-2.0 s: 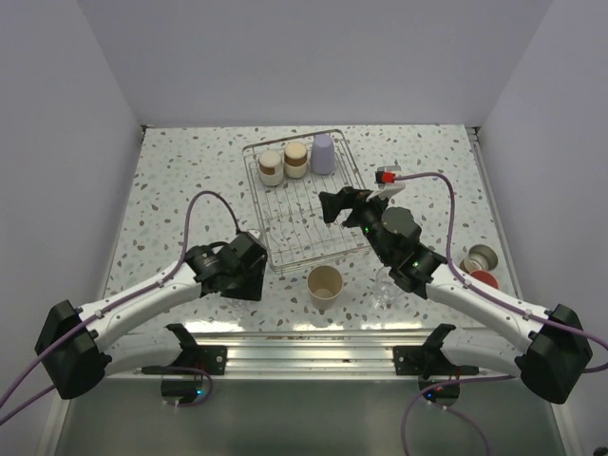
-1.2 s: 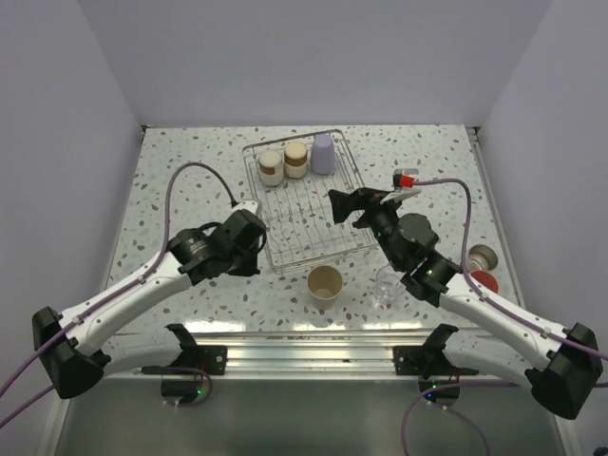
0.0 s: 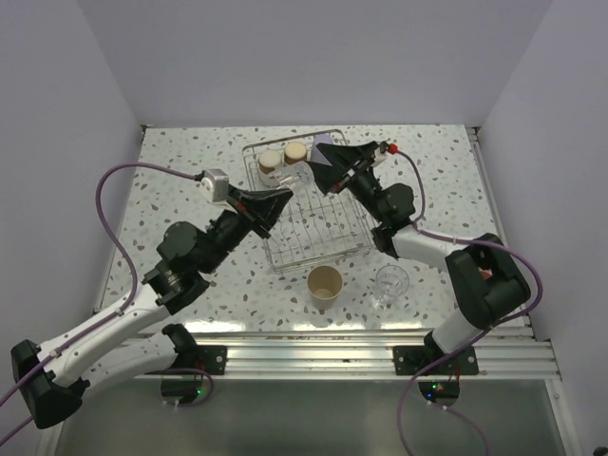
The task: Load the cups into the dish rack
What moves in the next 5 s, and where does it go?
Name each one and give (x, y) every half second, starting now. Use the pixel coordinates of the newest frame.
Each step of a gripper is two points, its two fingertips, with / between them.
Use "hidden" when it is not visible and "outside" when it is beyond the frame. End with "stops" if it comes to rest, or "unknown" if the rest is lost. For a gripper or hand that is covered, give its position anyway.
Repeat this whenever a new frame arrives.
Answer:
small clear cup: (295, 176) (307, 176) (303, 175) (297, 176) (275, 175) hidden hidden hidden hidden (270, 196) (270, 196)
robot's left gripper: (291, 190)/(291, 190) (305, 188)/(305, 188) (305, 184)/(305, 184) (276, 183)/(307, 189) (211, 223)/(248, 222) (186, 238)/(223, 236) (188, 242)/(225, 240) (186, 243)/(223, 240) (186, 243)/(223, 241) (187, 243)/(224, 241) (194, 243)/(231, 244)
robot's right gripper: (318, 144)/(306, 161) (312, 150)/(297, 167) (303, 158)/(295, 167) (294, 160)/(294, 166) (262, 157)/(277, 157) (258, 186)/(275, 184) (258, 183)/(275, 181) (259, 188)/(276, 185) (258, 190)/(280, 186) (256, 186)/(286, 181) (269, 166)/(303, 161)

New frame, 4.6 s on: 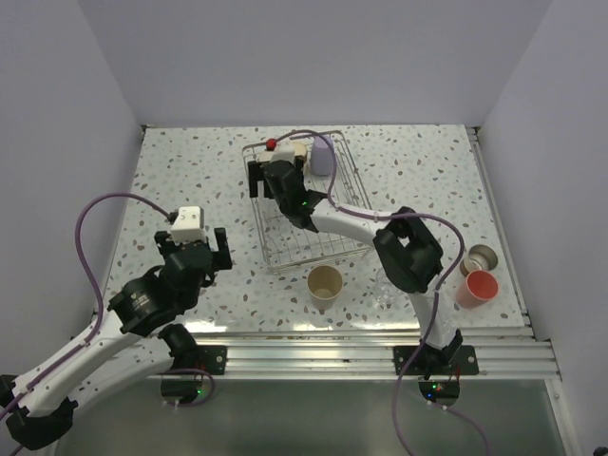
tall beige cup: (324, 286) (324, 286) (324, 286) (323, 286) (322, 287) (312, 270) (298, 246) (290, 218) (288, 193) (295, 181) (296, 176)
robot's left gripper: (187, 243)/(224, 241) (207, 243)/(242, 247) (261, 246)/(290, 256) (284, 260)/(309, 273) (298, 272)/(319, 285) (313, 276)/(314, 277) (290, 239)/(291, 240) (260, 203)/(261, 203) (263, 183)/(263, 183) (271, 175)/(271, 175) (269, 171)/(269, 171)
robot's right gripper: (254, 179)/(285, 174) (288, 168)/(323, 165) (326, 184)/(363, 184) (329, 187)/(365, 187) (335, 187)/(372, 188) (339, 187)/(376, 189) (349, 188)/(385, 190) (340, 151)/(368, 151) (327, 130)/(333, 142) (327, 141)/(324, 155) (321, 150)/(321, 164)

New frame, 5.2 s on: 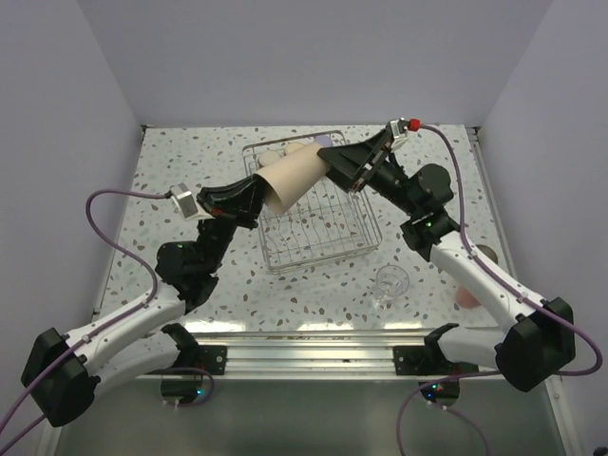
tall beige cup: (295, 175) (299, 177) (302, 177) (305, 166) (308, 165) (301, 170) (296, 176) (293, 182) stops
robot's left gripper: (267, 170)/(268, 171) (274, 171)/(274, 171) (277, 168)/(280, 170) (263, 167)/(288, 177) (219, 191)/(254, 188) (193, 231)/(230, 226) (192, 240)/(229, 238) stops
robot's right gripper: (319, 150)/(317, 163) (315, 148)/(306, 158) (317, 147)/(311, 156) (321, 136)/(324, 144) (320, 128)/(338, 134) (297, 150)/(318, 151) (290, 151)/(312, 150) (286, 161)/(308, 160) (282, 166)/(304, 164) (277, 168)/(308, 163) (282, 153)/(316, 149)

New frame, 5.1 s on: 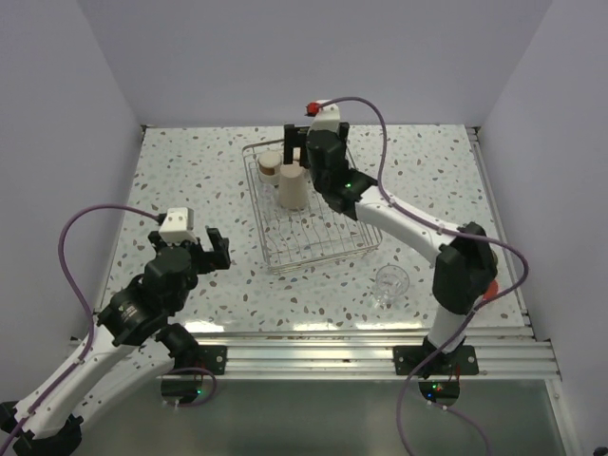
large clear cup: (389, 285) (389, 285) (389, 285) (389, 285) (389, 285) (389, 288) (391, 292) (393, 294) (351, 258) (299, 223) (266, 209)
robot's left gripper: (189, 240)/(226, 239) (258, 235)/(291, 243) (341, 248)/(371, 265) (359, 248)/(388, 265) (369, 255)/(400, 275) (370, 266)/(390, 280) (375, 275)/(389, 284) (384, 279)/(385, 280) (351, 255)/(352, 256) (269, 204)/(271, 205) (242, 204)/(243, 204)
robot's right gripper: (291, 141)/(326, 139) (363, 155)/(403, 162) (389, 172)/(430, 181) (394, 178)/(434, 187) (397, 179)/(437, 189) (399, 181)/(439, 191) (400, 183)/(441, 193) (400, 183)/(440, 193) (395, 175)/(435, 185) (338, 147)/(366, 157) (298, 155)/(306, 172)

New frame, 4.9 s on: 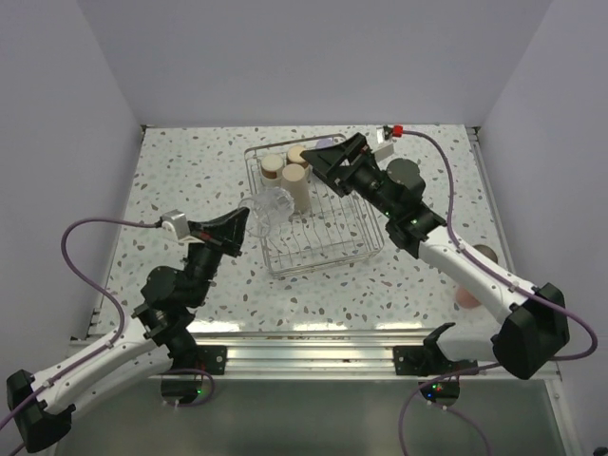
large clear cup: (267, 210) (264, 203) (266, 199) (266, 199) (266, 199) (269, 199) (298, 185) (326, 167) (328, 174) hidden hidden
robot's left gripper: (245, 206)/(246, 206) (241, 201)/(242, 201) (243, 196)/(244, 196) (241, 198)/(242, 198) (244, 196)/(245, 196) (247, 191)/(258, 192) (235, 200)/(262, 196) (217, 226)/(251, 224) (201, 241)/(237, 238) stops
robot's right gripper: (303, 153)/(314, 168) (281, 166)/(285, 182) (279, 173)/(280, 188) (274, 175)/(275, 190) (272, 177)/(271, 188) (272, 180)/(275, 190) (303, 165)/(315, 175) (327, 150)/(352, 155) (325, 159)/(350, 162) (322, 171)/(346, 172) (319, 170)/(347, 171)

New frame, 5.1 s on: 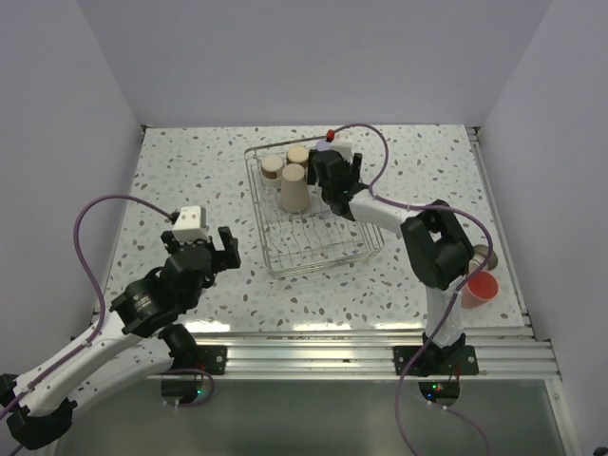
coral red cup: (477, 289) (477, 289) (477, 289) (477, 289) (476, 289) (470, 292) (460, 295) (414, 274) (349, 237) (294, 220) (290, 212)
robot's left gripper: (199, 242)/(235, 239) (213, 239)/(248, 239) (343, 224)/(372, 239) (434, 234)/(456, 255) (451, 255)/(473, 281) (449, 255)/(467, 276) (460, 281)/(460, 281) (406, 268)/(406, 269) (319, 204)/(319, 204) (265, 213)/(265, 213) (270, 205)/(271, 205)
robot's right gripper: (319, 169)/(348, 171) (334, 139)/(369, 145) (427, 148)/(466, 166) (507, 180)/(543, 204) (497, 188)/(535, 211) (487, 194)/(526, 215) (482, 197)/(521, 218) (438, 181)/(481, 196) (394, 161)/(431, 174) (321, 169)/(335, 178) (307, 177)/(302, 186)

